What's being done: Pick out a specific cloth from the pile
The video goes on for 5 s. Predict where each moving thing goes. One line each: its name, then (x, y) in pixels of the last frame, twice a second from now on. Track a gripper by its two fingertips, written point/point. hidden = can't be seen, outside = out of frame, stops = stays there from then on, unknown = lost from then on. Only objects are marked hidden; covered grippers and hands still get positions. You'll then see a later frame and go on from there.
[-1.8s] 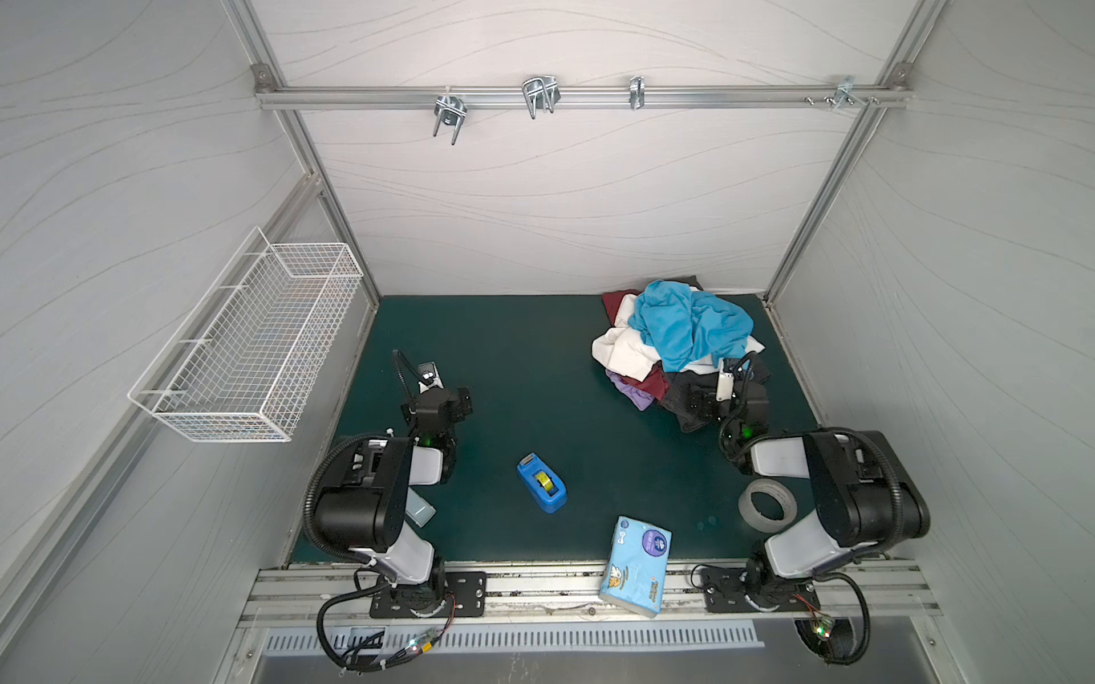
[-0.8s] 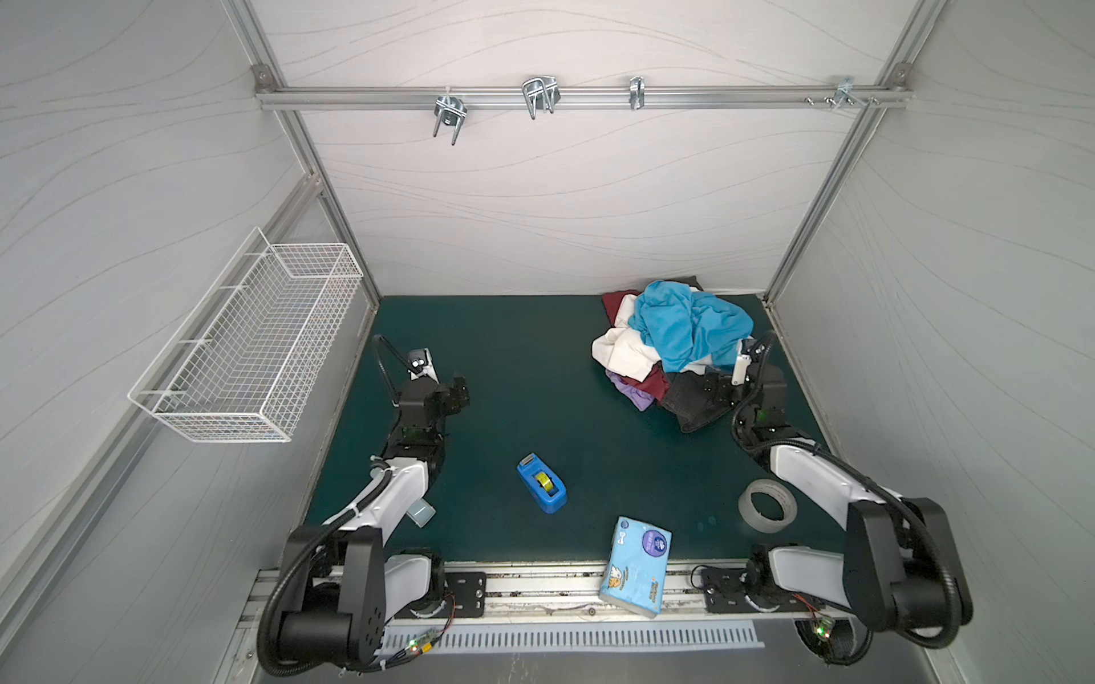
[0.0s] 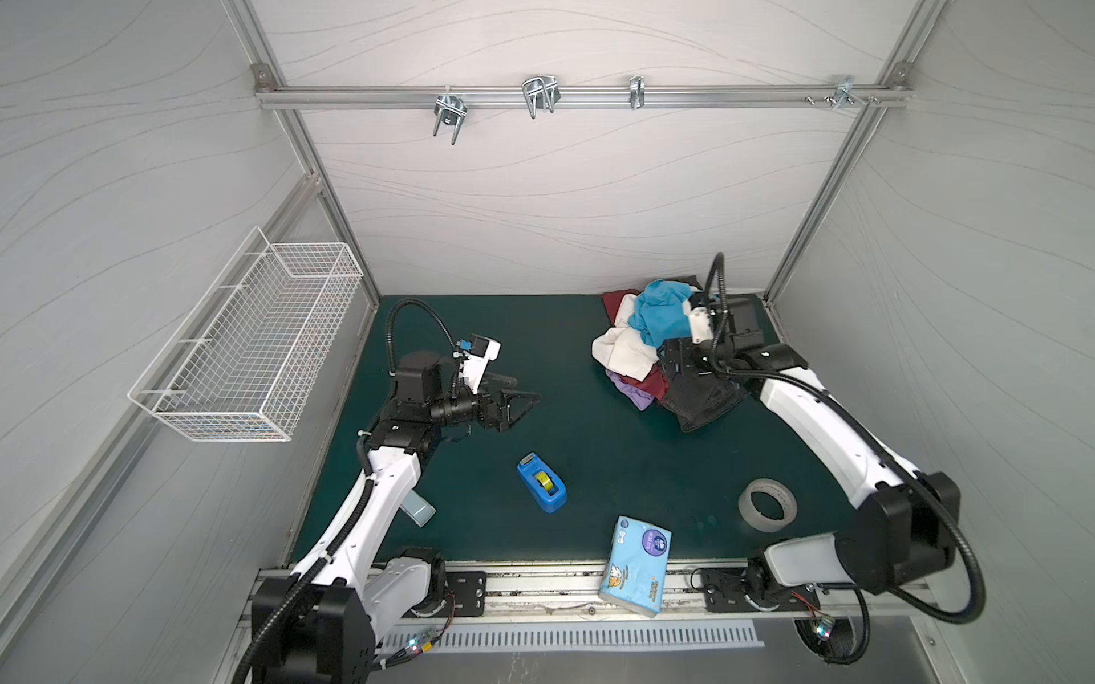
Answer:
white cloth: (647, 344) (647, 344) (647, 344) (647, 344) (656, 334) (669, 321) (681, 310) (688, 290) (679, 264) (610, 269) (520, 311)
turquoise cloth: (688, 323) (688, 323) (688, 323) (688, 323) (707, 333) (728, 340) (742, 334) (761, 345) (769, 368) stops
right gripper: (660, 349)/(666, 369) (623, 348)/(630, 369) (602, 345)/(613, 366) (610, 346)/(619, 364) (628, 318)/(635, 335) (657, 281)/(662, 294) (683, 256)/(686, 266) (700, 220)/(703, 230) (707, 162)/(711, 175) (626, 160)/(633, 176) (525, 222)/(534, 235)

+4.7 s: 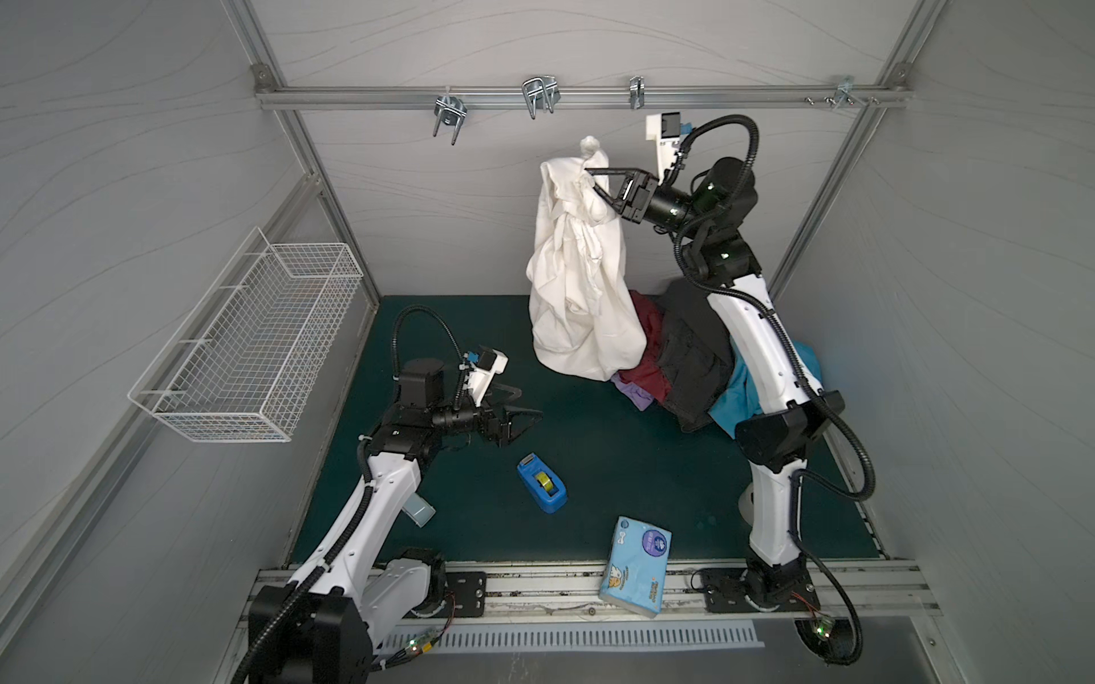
white cloth: (578, 275) (508, 325) (510, 361) (509, 368) (497, 362) (475, 356) stops
left gripper: (542, 410)/(536, 419) (539, 412)/(534, 421) (540, 414)/(535, 421) (542, 414)/(537, 421) (542, 414)/(537, 421) (541, 413)/(536, 421) (541, 412)/(536, 421) (537, 414)/(532, 424) (528, 398)/(519, 414) (469, 409)/(475, 428) (462, 404)/(469, 421)
right gripper: (585, 169)/(594, 185) (514, 250)/(523, 261) (519, 337)/(526, 346) (520, 377)/(528, 386) (509, 375)/(519, 385) (497, 365)/(505, 378) (496, 366)/(504, 381) (505, 364)/(510, 381) (630, 342)/(637, 362) (701, 391)/(703, 409) (689, 397)/(691, 414)

